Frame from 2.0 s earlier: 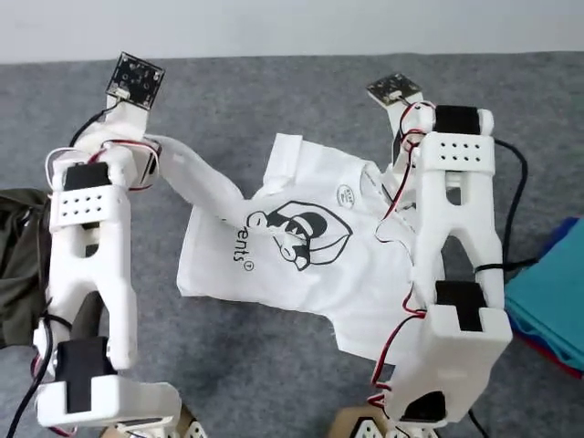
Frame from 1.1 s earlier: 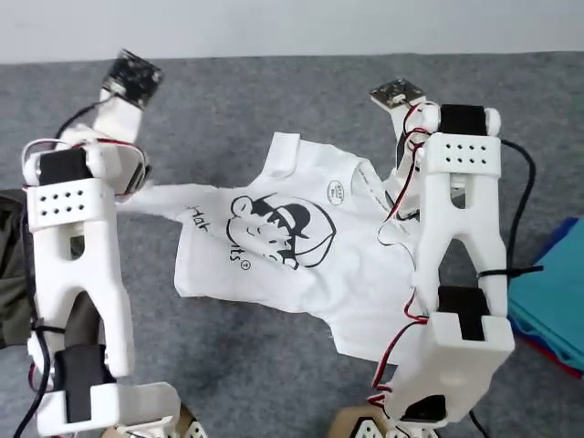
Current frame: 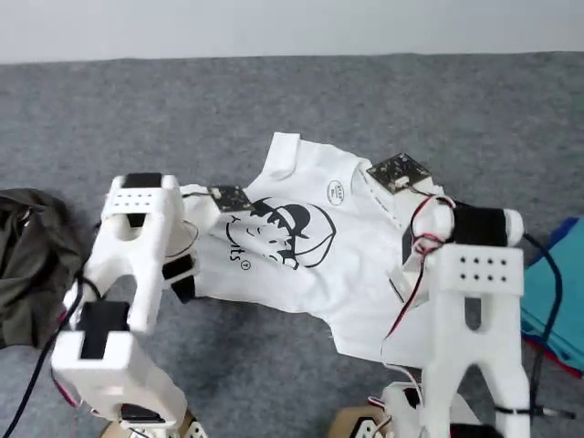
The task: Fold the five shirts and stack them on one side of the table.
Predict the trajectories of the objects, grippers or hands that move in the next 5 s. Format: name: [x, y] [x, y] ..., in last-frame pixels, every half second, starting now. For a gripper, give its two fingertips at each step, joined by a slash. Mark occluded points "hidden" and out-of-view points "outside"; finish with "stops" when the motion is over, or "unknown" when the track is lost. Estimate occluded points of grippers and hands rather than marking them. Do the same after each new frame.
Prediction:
white printed T-shirt: [308, 247] [308, 247] [308, 247] [306, 247] [299, 252] [297, 253] [297, 253] [297, 253] [297, 253] [299, 251] [303, 247]
left gripper: [187, 302]/[180, 278] [187, 303]/[181, 282] [178, 286]/[175, 277] [165, 281]/[162, 275] [139, 294]/[132, 274] [138, 299]/[129, 274] [153, 298]/[145, 274] [163, 302]/[153, 278] [165, 299]/[160, 288] [159, 282]/[156, 276] [162, 258]/[157, 254]
right gripper: [415, 306]/[440, 292] [410, 319]/[434, 307] [401, 336]/[424, 325] [395, 350]/[416, 340] [393, 348]/[414, 339] [394, 343]/[415, 334] [398, 324]/[417, 316] [405, 304]/[422, 297] [405, 304]/[422, 297] [405, 305]/[422, 297] [397, 336]/[420, 324]

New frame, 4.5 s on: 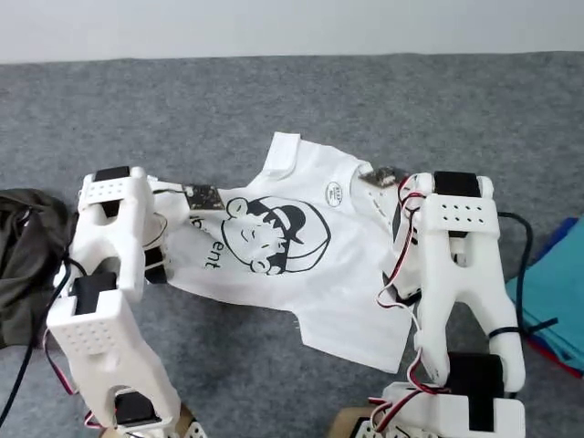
left gripper: [159, 282]/[156, 276] [162, 258]/[157, 254] stops
right gripper: [405, 305]/[422, 297] [397, 336]/[420, 324] [382, 356]/[408, 342] [377, 367]/[402, 352] [369, 369]/[395, 352] [369, 359]/[396, 344] [374, 347]/[398, 334] [378, 340]/[400, 328] [380, 339]/[401, 328] [378, 338]/[400, 328] [373, 339]/[394, 329]

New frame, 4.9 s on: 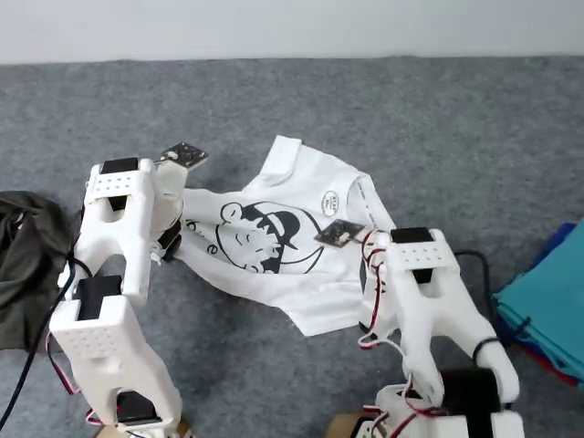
white printed T-shirt: [299, 243] [299, 243] [289, 238] [283, 228] [283, 211] [282, 194] [289, 190] [312, 214] [326, 246] [339, 248] [345, 220]
left gripper: [163, 260]/[159, 255] [163, 260]/[159, 255] [163, 259]/[158, 254] [158, 240]/[156, 237] [146, 196]/[150, 196] [120, 139]/[130, 144] [43, 75]/[59, 86] [9, 113]/[26, 123] [32, 188]/[44, 195] [78, 202]/[86, 208] [132, 186]/[139, 192]
right gripper: [373, 338]/[395, 328] [373, 343]/[388, 334] [368, 323]/[377, 317] [379, 292]/[386, 288] [417, 244]/[424, 241] [468, 190]/[476, 186] [553, 127]/[559, 122] [582, 118]/[582, 114] [582, 137]/[582, 133] [579, 108]/[582, 103] [539, 56]/[548, 50]

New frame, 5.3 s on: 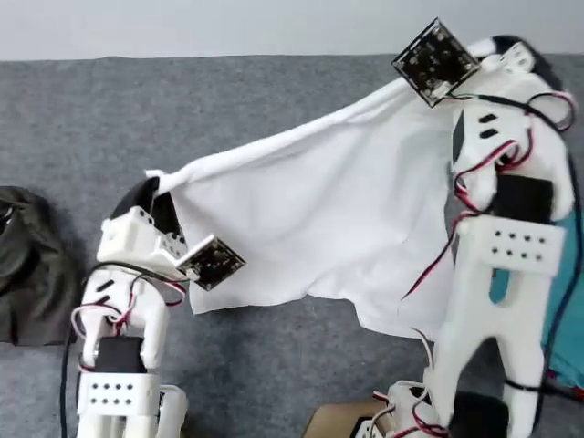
white printed T-shirt: [341, 210] [334, 205] [328, 201] [327, 203] [325, 215] [324, 223] stops
left gripper: [156, 177]/[162, 183] [151, 158]/[157, 164] [168, 134]/[175, 140] [195, 132]/[201, 136] [192, 160]/[190, 156] [190, 179]/[185, 172] [191, 184]/[185, 177] stops
right gripper: [488, 45]/[495, 38] [457, 51]/[464, 44] [453, 48]/[462, 39] [457, 45]/[471, 33] [445, 77]/[473, 65] [412, 117]/[445, 105] [364, 151]/[392, 140] [340, 160]/[368, 148] [338, 161]/[358, 152] [335, 162]/[348, 156] [335, 163]/[342, 159]

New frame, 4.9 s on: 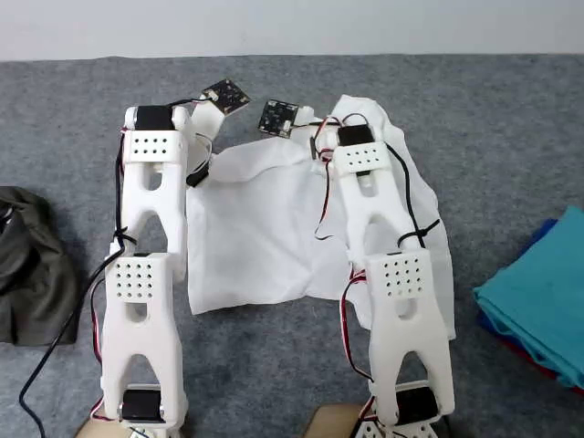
white printed T-shirt: [325, 224] [325, 224] [325, 224] [325, 225] [326, 231] [328, 242] [326, 246] stops
left gripper: [192, 186]/[186, 179] [192, 186]/[186, 179] [192, 186]/[186, 179] [189, 191]/[185, 185] [184, 213]/[180, 206] [184, 238]/[180, 232] [187, 263]/[183, 256] [190, 276]/[185, 268] [191, 277]/[181, 257] [184, 240]/[169, 221] [93, 223]/[75, 219]
right gripper: [333, 163]/[340, 159] [343, 162]/[350, 158] [353, 161]/[359, 157] [362, 164]/[368, 160] [371, 191]/[378, 188] [376, 241]/[383, 237] [375, 273]/[383, 268] [370, 286]/[379, 280] [375, 281]/[396, 267] [399, 272]/[421, 259] [401, 281]/[425, 277]

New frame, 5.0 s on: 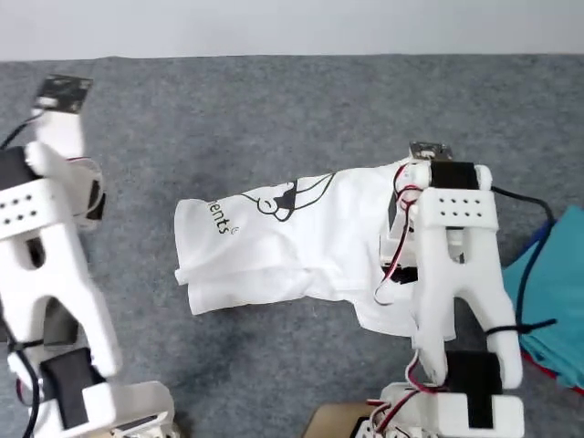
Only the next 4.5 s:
left gripper: [93, 223]/[75, 219] [92, 227]/[74, 223] [91, 230]/[74, 227] [90, 234]/[73, 230] [90, 234]/[73, 230] [90, 234]/[73, 230] [90, 234]/[73, 230] [95, 234]/[77, 230] [103, 236]/[85, 231] [111, 239]/[94, 234]
right gripper: [401, 281]/[425, 277] [400, 281]/[423, 278] [399, 282]/[421, 279] [398, 282]/[419, 280] [400, 284]/[416, 282] [402, 285]/[413, 284] [427, 290]/[435, 290] [447, 310]/[459, 313] [441, 316]/[458, 319] [419, 310]/[439, 312]

